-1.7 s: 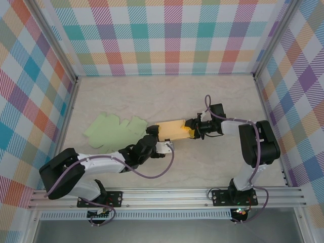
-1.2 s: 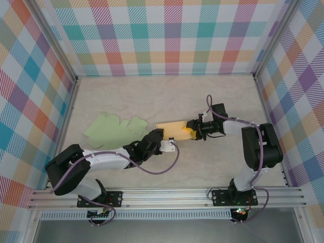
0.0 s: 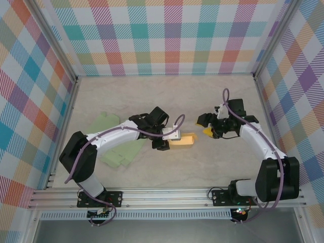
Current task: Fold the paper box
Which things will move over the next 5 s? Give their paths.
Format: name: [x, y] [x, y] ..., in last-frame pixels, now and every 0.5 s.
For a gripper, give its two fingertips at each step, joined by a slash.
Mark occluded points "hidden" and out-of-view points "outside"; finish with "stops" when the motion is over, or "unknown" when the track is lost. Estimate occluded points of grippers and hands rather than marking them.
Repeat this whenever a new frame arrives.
orange paper box: [179, 140] [178, 139] [178, 138] [179, 136] [178, 135] [178, 135] stops
robot's left gripper: [168, 139]/[168, 146] [168, 135]/[169, 145] [167, 135]/[169, 144] [168, 133]/[169, 142] [168, 133]/[169, 142] [168, 127]/[172, 141] [161, 117]/[169, 131] [151, 123]/[160, 129] [153, 127]/[160, 132] [155, 126]/[161, 130] [159, 124]/[163, 127]
robot's right gripper: [196, 123]/[203, 131] [197, 130]/[207, 132] [193, 133]/[202, 133] [191, 130]/[195, 130] [192, 131]/[193, 131] [193, 130]/[193, 130] stops

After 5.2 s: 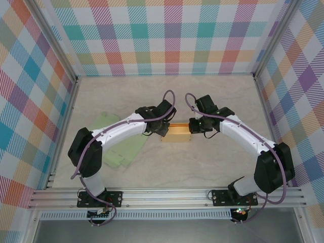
robot's left gripper: [159, 126]/[162, 128] [159, 127]/[160, 127] [161, 127]/[161, 127] [161, 127]/[161, 127] [162, 127]/[162, 127] [162, 127]/[162, 128] [160, 128]/[164, 129] [157, 120]/[167, 122] [163, 119]/[172, 136] [165, 119]/[171, 136] [167, 123]/[171, 133]

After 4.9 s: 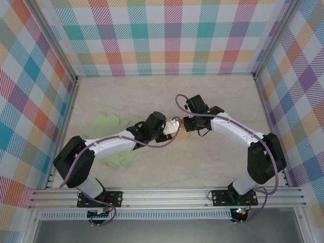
robot's left gripper: [166, 121]/[170, 132] [168, 124]/[170, 130] [169, 123]/[171, 130] [165, 121]/[171, 137] [153, 104]/[168, 116] [143, 124]/[156, 132] [149, 124]/[160, 130] [154, 125]/[161, 129] [158, 124]/[160, 125] stops
robot's right gripper: [187, 126]/[189, 125] [186, 128]/[193, 127] [189, 120]/[198, 121] [184, 120]/[193, 122] [189, 117]/[199, 118] [190, 127]/[198, 126] [187, 127]/[195, 126] [185, 122]/[193, 122] [184, 122]/[192, 122] stops

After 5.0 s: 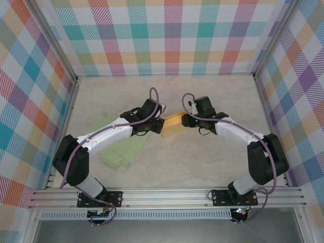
robot's left gripper: [159, 124]/[160, 124] [160, 122]/[161, 123] [160, 123]/[161, 123] [159, 123]/[160, 123] [159, 123]/[160, 123] [159, 123]/[160, 123] [159, 125]/[161, 125] [154, 126]/[166, 128] [155, 120]/[169, 118] [158, 126]/[165, 124] [162, 124]/[162, 124]
robot's right gripper: [184, 120]/[190, 120] [183, 120]/[189, 119] [182, 120]/[189, 119] [183, 122]/[192, 122] [186, 119]/[195, 119] [182, 106]/[192, 106] [183, 116]/[192, 116] [184, 115]/[192, 115] [184, 115]/[192, 116] stops

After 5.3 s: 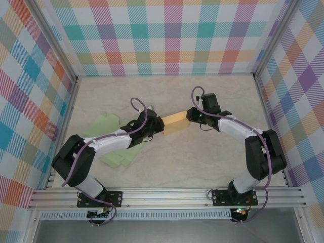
orange paper box: [175, 123] [174, 123] [174, 123] [173, 122] [173, 120] [178, 117] [184, 112] [190, 108] stops
robot's left gripper: [162, 124]/[162, 123] [156, 124]/[165, 123] [157, 107]/[174, 114] [165, 113]/[174, 125] [166, 117]/[170, 125] [180, 106]/[182, 114] [195, 108]/[195, 118] [174, 94]/[186, 108] [110, 114]/[130, 111] [93, 140]/[110, 130] [85, 149]/[100, 137]
robot's right gripper: [187, 115]/[189, 116] [186, 116]/[189, 116] [183, 113]/[193, 115] [197, 112]/[214, 115] [209, 113]/[228, 116] [220, 116]/[239, 120] [222, 116]/[242, 120] [218, 115]/[237, 120] [181, 120]/[197, 120] [147, 119]/[157, 118] [139, 124]/[146, 123]

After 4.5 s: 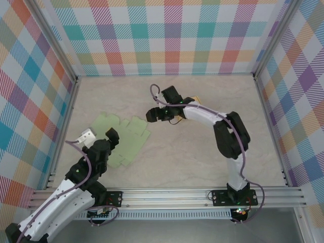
flat green cardboard box blank: [118, 139] [117, 137] [117, 136] [134, 136] [150, 132] [151, 130] [151, 129] [152, 130] [153, 134] [152, 135] [153, 126]
robot's left gripper: [94, 140]/[110, 129] [85, 149]/[100, 137] [87, 148]/[102, 137] [110, 115]/[130, 117] [141, 92]/[149, 107] [153, 101]/[155, 116] [159, 104]/[159, 113] [163, 108]/[163, 114] [163, 110]/[163, 113] [158, 113]/[158, 114] [154, 106]/[154, 106]
robot's right gripper: [148, 119]/[157, 118] [139, 124]/[146, 123] [140, 125]/[140, 125] [157, 116]/[158, 116] [168, 116]/[168, 116] [168, 113]/[168, 113] [168, 114]/[168, 114] [168, 116]/[168, 115] [170, 119]/[170, 118] [172, 119]/[177, 111] [178, 119]/[184, 112]

